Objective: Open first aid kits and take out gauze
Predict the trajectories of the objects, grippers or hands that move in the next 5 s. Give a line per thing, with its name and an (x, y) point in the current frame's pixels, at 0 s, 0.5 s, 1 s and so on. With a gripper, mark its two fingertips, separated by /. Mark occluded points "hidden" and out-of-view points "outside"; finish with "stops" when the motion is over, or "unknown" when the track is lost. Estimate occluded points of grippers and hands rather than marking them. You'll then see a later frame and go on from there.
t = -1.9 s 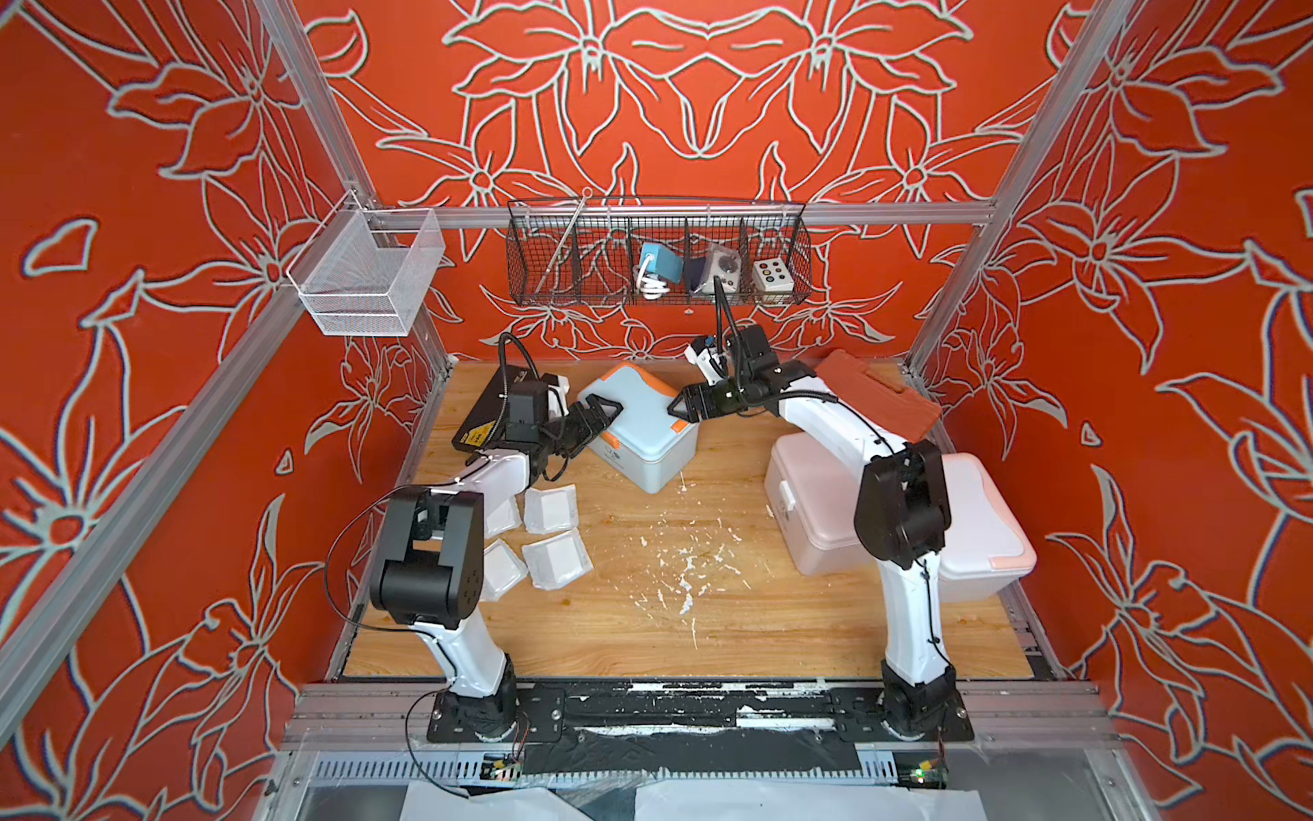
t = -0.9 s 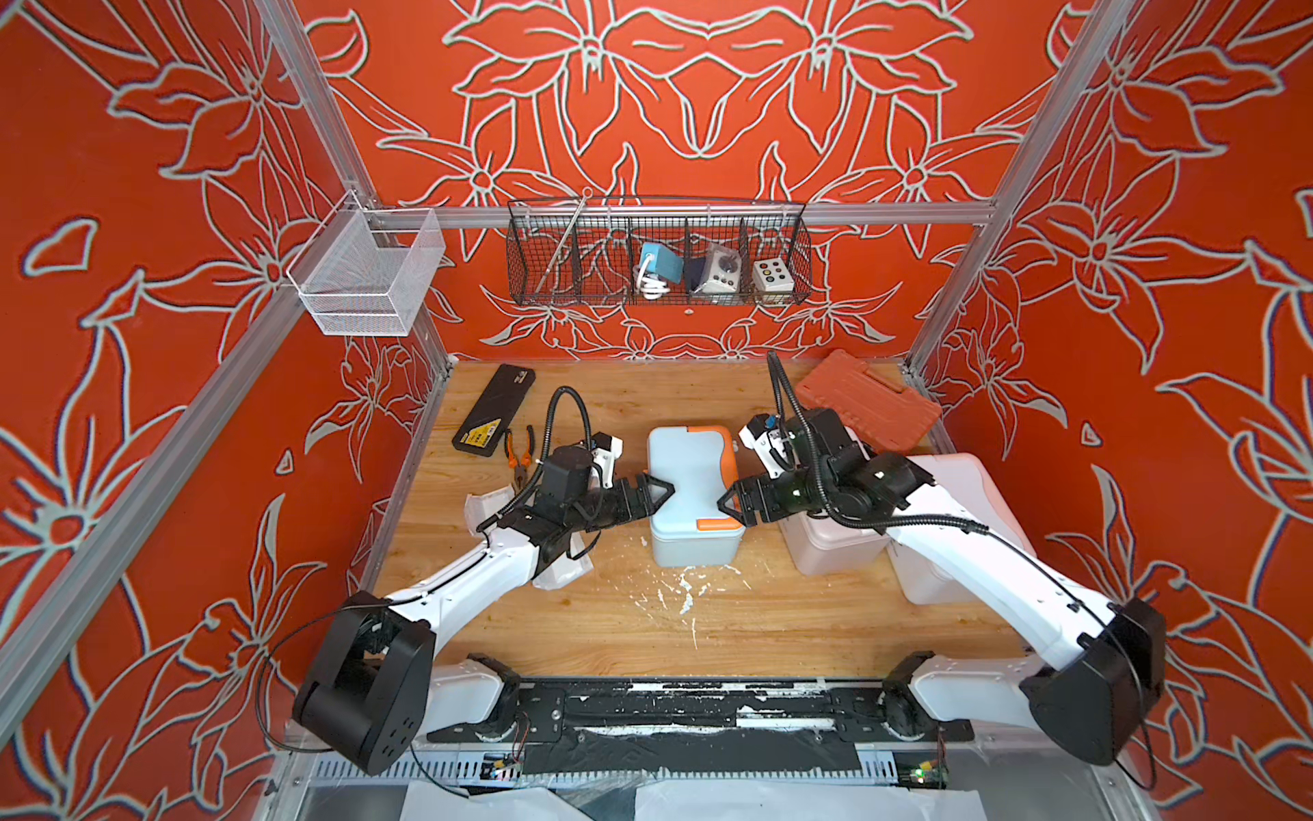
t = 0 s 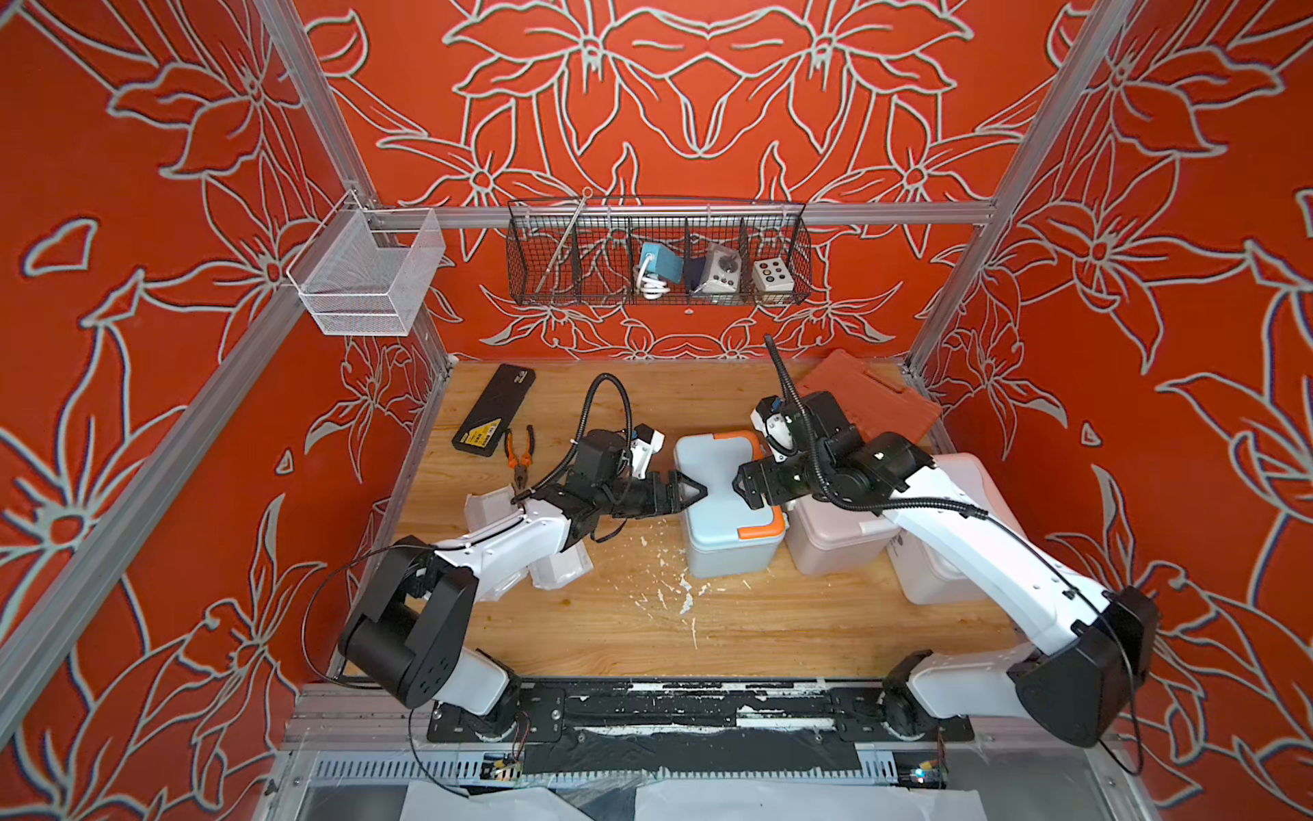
robot's left gripper: (677, 499)/(706, 493) (680, 489)/(708, 483) (632, 489)/(668, 477) (625, 502)/(660, 491) (624, 499)/(658, 487) (659, 497)/(680, 483) (679, 495)/(691, 479) stops
robot's right gripper: (734, 486)/(778, 472) (742, 477)/(792, 466) (731, 473)/(777, 461) (702, 471)/(744, 459) (720, 487)/(740, 479) (722, 486)/(740, 479) (712, 494)/(726, 488) (707, 498)/(719, 493) stops

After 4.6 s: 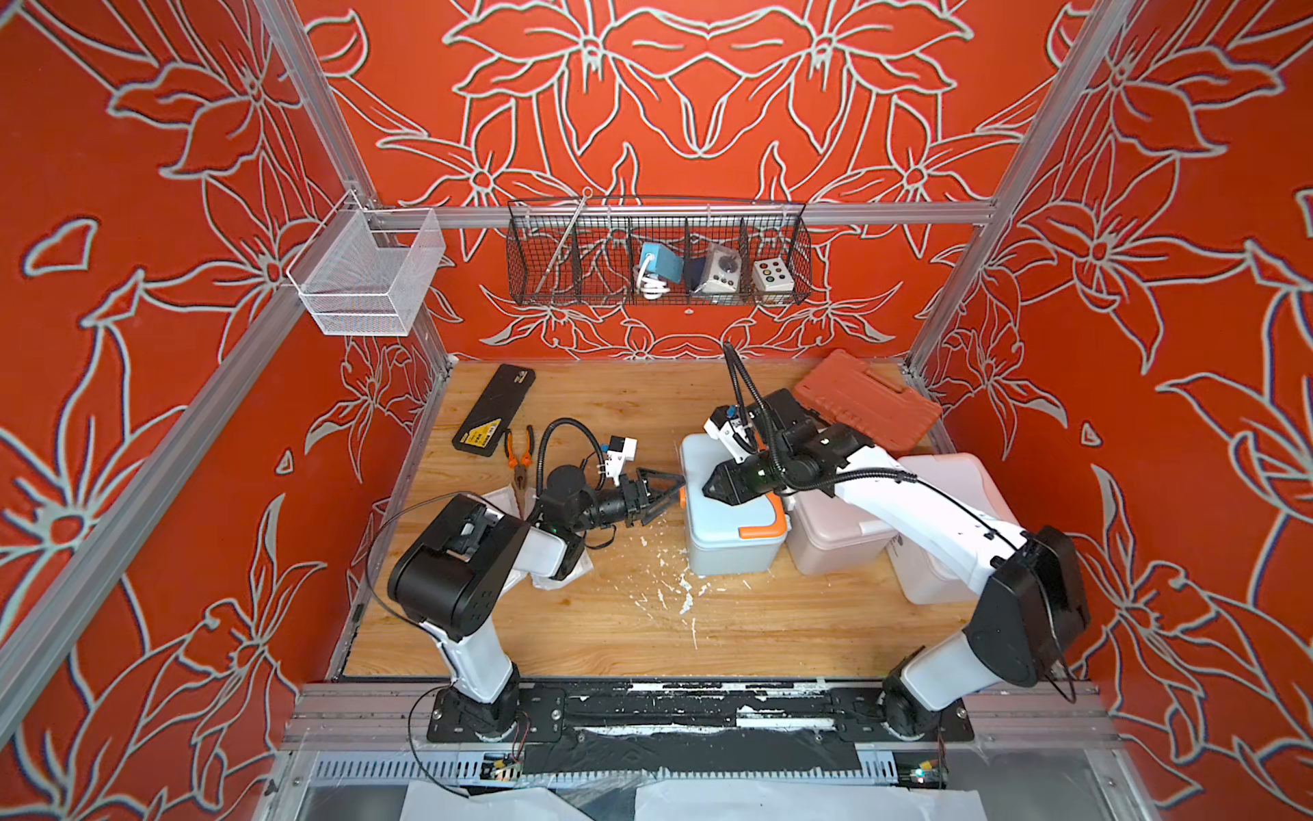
robot's left gripper: (678, 497)/(684, 482) (685, 496)/(687, 479) (683, 499)/(684, 477) (667, 485)/(663, 466) (655, 472)/(662, 462) (660, 458)/(696, 459) (661, 475)/(704, 481) (650, 487)/(693, 493) (611, 512)/(651, 511) (637, 496)/(675, 492) (652, 491)/(683, 479)
robot's right gripper: (705, 496)/(716, 492) (702, 495)/(713, 491) (699, 495)/(709, 491) (697, 492)/(706, 488) (706, 496)/(722, 490) (739, 510)/(775, 499) (745, 505)/(793, 497) (734, 509)/(780, 499) (730, 507)/(775, 498) (737, 511)/(783, 499) (754, 492)/(796, 486)

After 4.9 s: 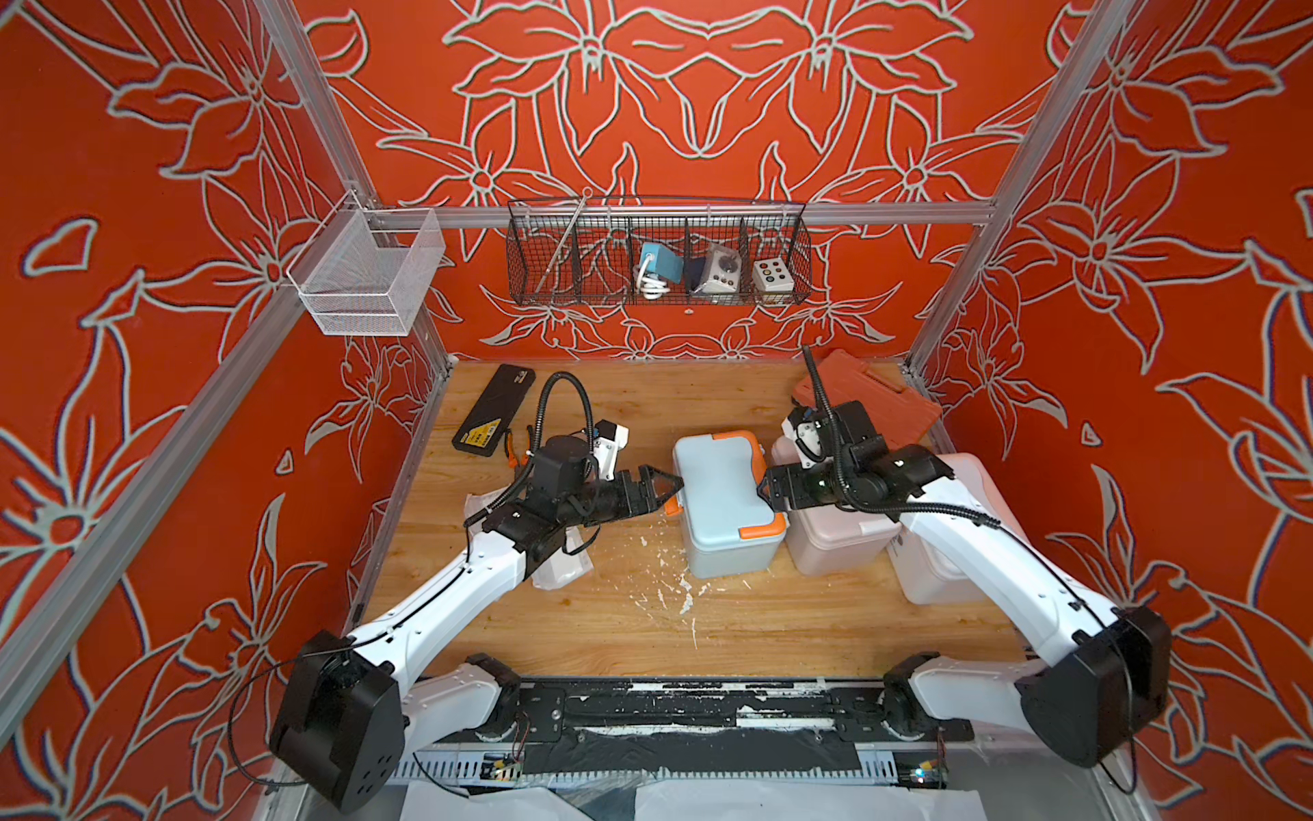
robot's left gripper: (649, 493)/(681, 483) (660, 493)/(689, 477) (667, 494)/(693, 478) (673, 493)/(698, 476) (678, 492)/(701, 472) (686, 486)/(704, 462) (728, 452)/(747, 434) (787, 457)/(814, 443) (801, 465)/(835, 456) (734, 451)/(770, 443) (673, 455)/(708, 452)
robot's right gripper: (757, 492)/(802, 485) (741, 505)/(777, 500) (737, 515)/(770, 512) (737, 515)/(770, 512) (736, 515)/(769, 513) (742, 509)/(780, 506) (774, 488)/(820, 482) (793, 486)/(839, 480) (789, 488)/(832, 479) (795, 495)/(839, 491) (799, 496)/(852, 492)

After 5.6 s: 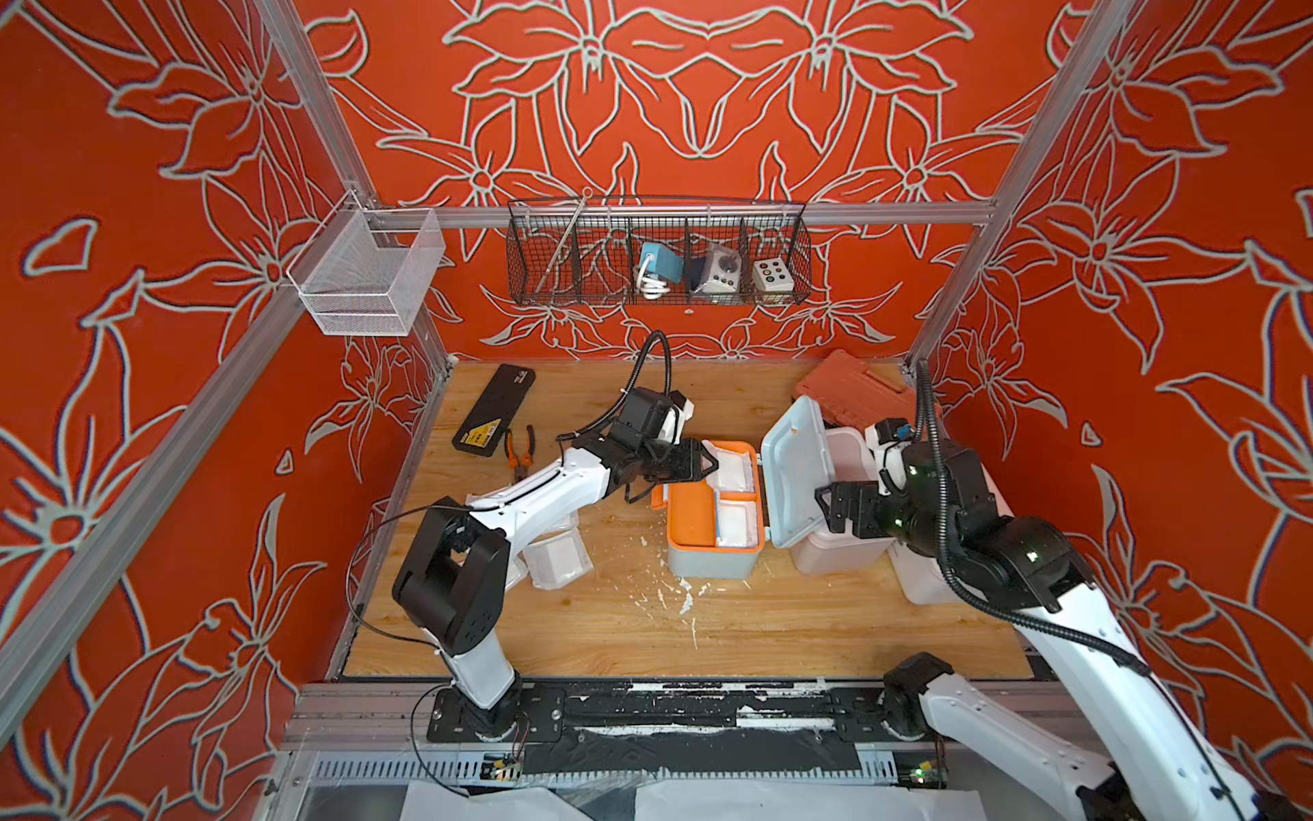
white gauze packet: (728, 470) (711, 453) (682, 429) (647, 443) (608, 476) (603, 491) stops
robot's left gripper: (700, 466)/(718, 465) (713, 469)/(714, 469) (694, 437)/(695, 437) (597, 442)/(598, 441) (592, 473)/(593, 472) (584, 486)/(601, 477) (582, 478)/(604, 467) (570, 468)/(608, 453) (564, 458)/(602, 446) (595, 461)/(626, 448) (672, 468)/(722, 465)
robot's right gripper: (818, 492)/(874, 490) (817, 492)/(873, 490) (818, 492)/(874, 490) (817, 492)/(873, 490) (815, 492)/(871, 490) (813, 489)/(868, 487) (808, 491)/(862, 489) (797, 489)/(849, 486) (795, 487)/(847, 485) (811, 477)/(866, 479) (828, 467)/(882, 476)

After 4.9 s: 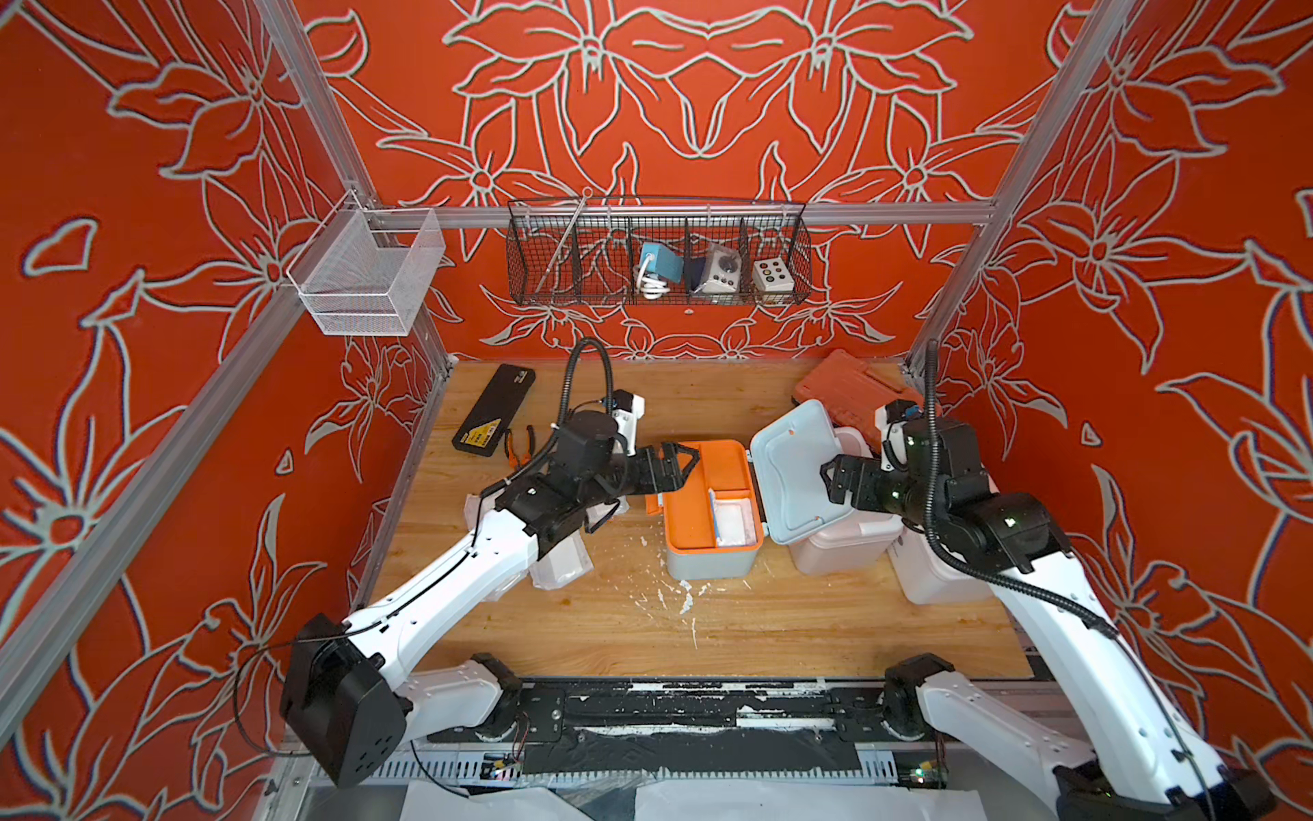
white gauze packet: (732, 521) (732, 521) (732, 521) (731, 519) (700, 492) (630, 482) (610, 531) (616, 548) stops
robot's left gripper: (654, 460)/(696, 455) (692, 499)/(736, 501) (704, 506)/(723, 508) (714, 511)/(717, 511) (693, 477)/(696, 477) (604, 466)/(606, 465) (587, 517)/(589, 517) (591, 537)/(593, 537) (571, 529)/(610, 518) (562, 472)/(611, 465) (578, 470)/(623, 471)
robot's right gripper: (823, 468)/(879, 476) (830, 475)/(883, 486) (829, 476)/(881, 488) (829, 477)/(880, 489) (828, 478)/(879, 490) (828, 479)/(878, 491) (826, 478)/(876, 491) (825, 479)/(875, 492) (831, 475)/(882, 489) (831, 458)/(879, 469) (796, 452)/(832, 462)

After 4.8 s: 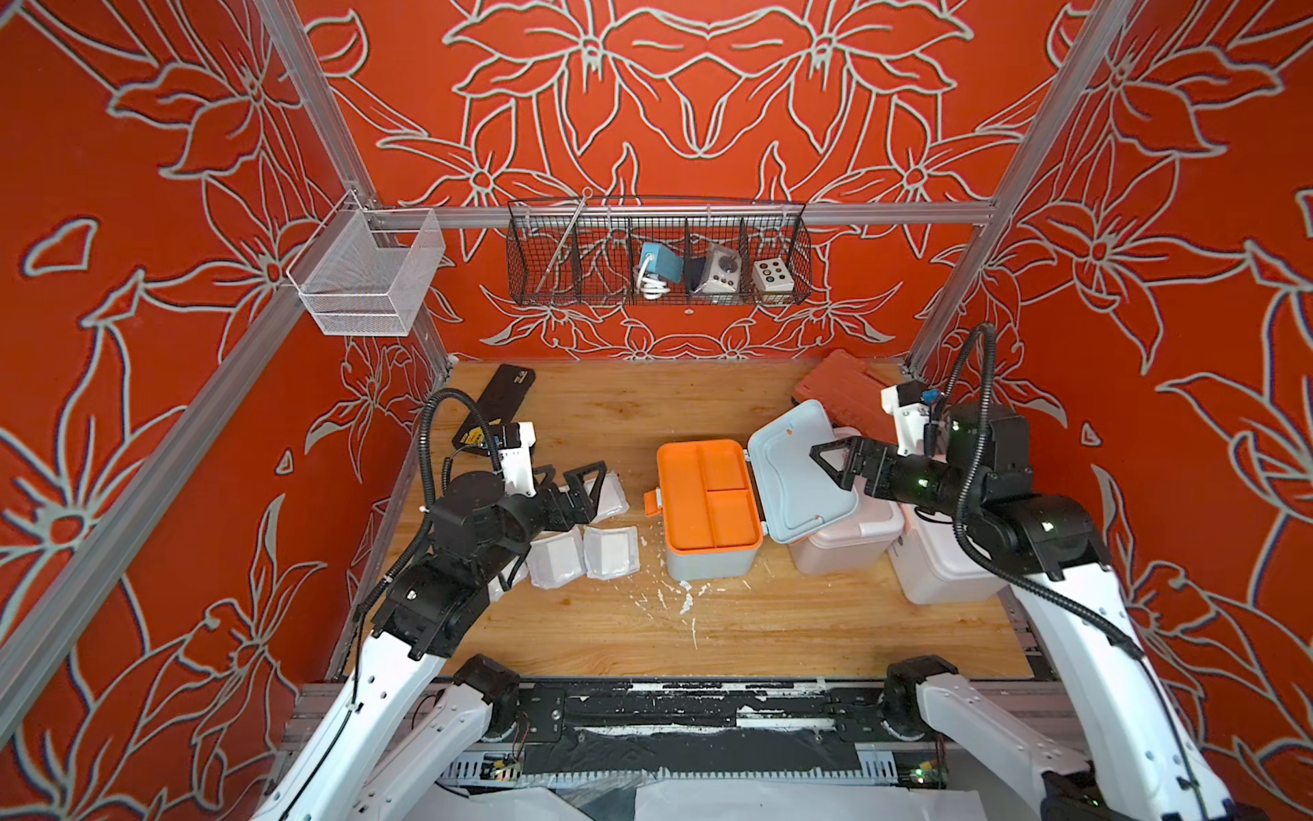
robot's left gripper: (557, 468)/(605, 466) (607, 494)/(645, 496) (609, 508)/(644, 511) (607, 522)/(643, 522) stops
robot's right gripper: (813, 450)/(853, 460) (757, 470)/(794, 474) (709, 519)/(753, 506) (718, 518)/(762, 502) (704, 509)/(729, 501) (703, 516)/(720, 512) (705, 514)/(712, 512) (704, 512)/(706, 512) (704, 512)/(706, 511) (710, 509)/(712, 509) (715, 501)/(717, 501)

